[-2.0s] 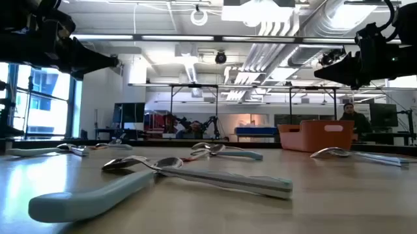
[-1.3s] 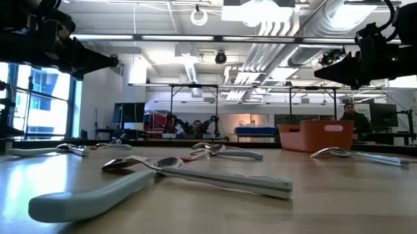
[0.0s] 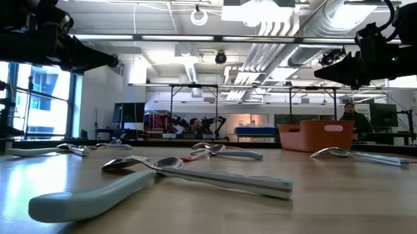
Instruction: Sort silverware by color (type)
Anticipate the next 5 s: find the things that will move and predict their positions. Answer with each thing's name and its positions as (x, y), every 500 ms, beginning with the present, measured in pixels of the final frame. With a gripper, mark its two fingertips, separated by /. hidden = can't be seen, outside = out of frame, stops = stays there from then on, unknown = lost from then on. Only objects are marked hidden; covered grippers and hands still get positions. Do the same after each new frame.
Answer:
blue-handled spoon: (227, 153) (227, 153) (227, 153) (227, 153) (227, 153) (227, 153) (227, 153) (227, 153) (226, 153) (228, 134) (252, 111)
robot's left gripper: (115, 59)/(115, 59) (115, 59)/(115, 59) (115, 58)/(115, 58) (115, 59)/(115, 59) (115, 64)/(115, 64) (116, 54)/(116, 54) (113, 35)/(113, 35) (114, 37)/(114, 37) (115, 36)/(115, 36) (117, 39)/(117, 39) (118, 42)/(118, 42)
robot's right gripper: (315, 75)/(315, 75) (315, 75)/(315, 75) (315, 75)/(315, 75) (318, 40)/(318, 40) (306, 38)/(306, 38) (272, 73)/(272, 73) (237, 88)/(238, 90) (226, 133)/(233, 136) (224, 158)/(229, 158) (230, 151)/(232, 151) (272, 95)/(273, 95)

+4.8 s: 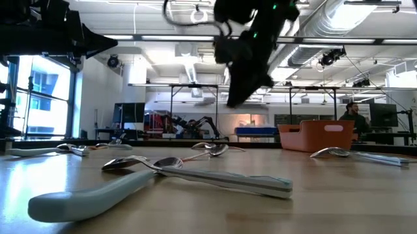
blue-handled spoon: (233, 105) (281, 119) (311, 127) hidden hidden hidden hidden hidden hidden hidden hidden
robot's left gripper: (118, 42)/(118, 42) (118, 45)/(118, 45) (118, 46)/(118, 46) (119, 51)/(119, 51) (120, 53)/(120, 53) (120, 51)/(120, 51) (122, 62)/(122, 62) (119, 64)/(119, 64) (139, 54)/(139, 54) (157, 59)/(157, 59) (157, 78)/(157, 78)
robot's right gripper: (233, 104)/(235, 105) (303, 110)/(304, 110) (314, 133)/(315, 133) (314, 133)/(319, 133) (271, 111)/(273, 111) (235, 99)/(235, 99) (234, 88)/(234, 88) (212, 120)/(212, 120) (222, 105)/(222, 105) (201, 85)/(201, 85) (211, 91)/(211, 91)

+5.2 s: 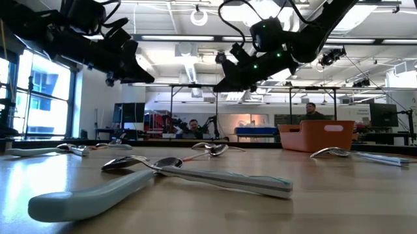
utensil with striped white handle: (202, 177) (202, 177) (202, 177) (202, 177) (202, 177) (202, 177) (202, 177) (202, 177) (198, 180) (182, 178) (133, 161)
pale blue-handled spoon: (106, 193) (106, 193) (106, 193) (106, 193) (106, 193) (106, 193) (106, 193) (101, 194) (80, 197) (76, 190) (93, 150)
robot's left gripper: (155, 79)/(155, 79) (160, 71)/(160, 71) (155, 50)/(155, 50) (155, 41)/(155, 41) (146, 32)/(146, 32) (158, 52)/(158, 52) (164, 72)/(162, 71) (179, 150)/(163, 153) (170, 154)/(153, 158) (150, 160)/(130, 164) (130, 165)/(111, 170)
robot's right gripper: (214, 88)/(214, 88) (205, 88)/(205, 88) (192, 84)/(192, 84) (186, 78)/(186, 78) (196, 76)/(198, 79) (253, 126)/(253, 126) (262, 91)/(262, 91) (269, 46)/(269, 46) (269, 51)/(269, 51) stops

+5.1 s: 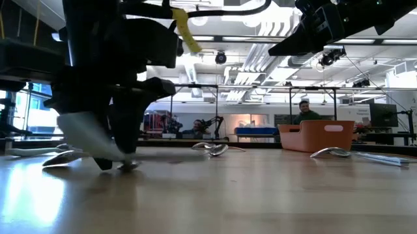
utensil with striped white handle: (124, 157) (115, 150) (116, 118) hidden hidden hidden hidden hidden hidden hidden hidden
pale blue-handled spoon: (96, 142) (162, 147) (116, 175) stops
robot's left gripper: (128, 165)/(110, 170) (108, 167)/(97, 170) (107, 127)/(105, 127) outside outside outside outside outside outside outside outside

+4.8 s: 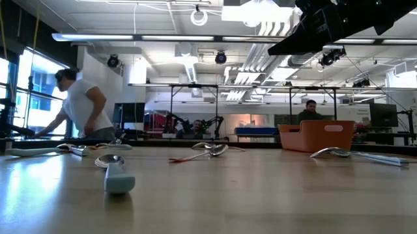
pale blue-handled spoon: (116, 175) (116, 175) (116, 175) (116, 175) (116, 176) (118, 179) (119, 179) (120, 179) (125, 179) (128, 180) (130, 181)
robot's left gripper: outside outside (99, 58)/(98, 58) (88, 128)/(88, 128) (106, 161)/(106, 161) (148, 150)/(148, 150) (80, 148)/(80, 148) (104, 169)/(104, 169) (129, 152)/(129, 152) (152, 166)/(152, 166) (179, 114)/(179, 114)
robot's right gripper: (268, 51)/(268, 51) (288, 54)/(288, 54) (313, 70)/(312, 70) (330, 57)/(329, 57) (331, 56)/(330, 56) (331, 57)/(331, 57) (330, 54)/(330, 54) (341, 47)/(341, 47) (341, 37)/(341, 37) (336, 28)/(335, 28) (299, 10)/(299, 10)

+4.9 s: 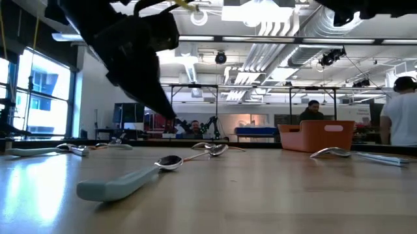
orange-handled spoon: (218, 147) (218, 147) (218, 147) (218, 147) (218, 147) (218, 147) (216, 142) (232, 127) (275, 102) (344, 67) hidden
robot's left gripper: (174, 119)/(174, 119) (193, 94)/(193, 94) (189, 83)/(189, 83) (183, 86)/(183, 86) (180, 91)/(180, 91) (180, 95)/(180, 95) (181, 93)/(181, 93) (183, 91)/(183, 91) (178, 90)/(178, 90) stops
robot's right gripper: outside (274, 52)/(274, 52) (250, 76)/(250, 76) (225, 103)/(227, 103) (222, 130)/(227, 130) (224, 150)/(228, 149) (228, 149)/(229, 148) (219, 124)/(220, 124) (269, 104)/(270, 104) (345, 67)/(345, 67) outside

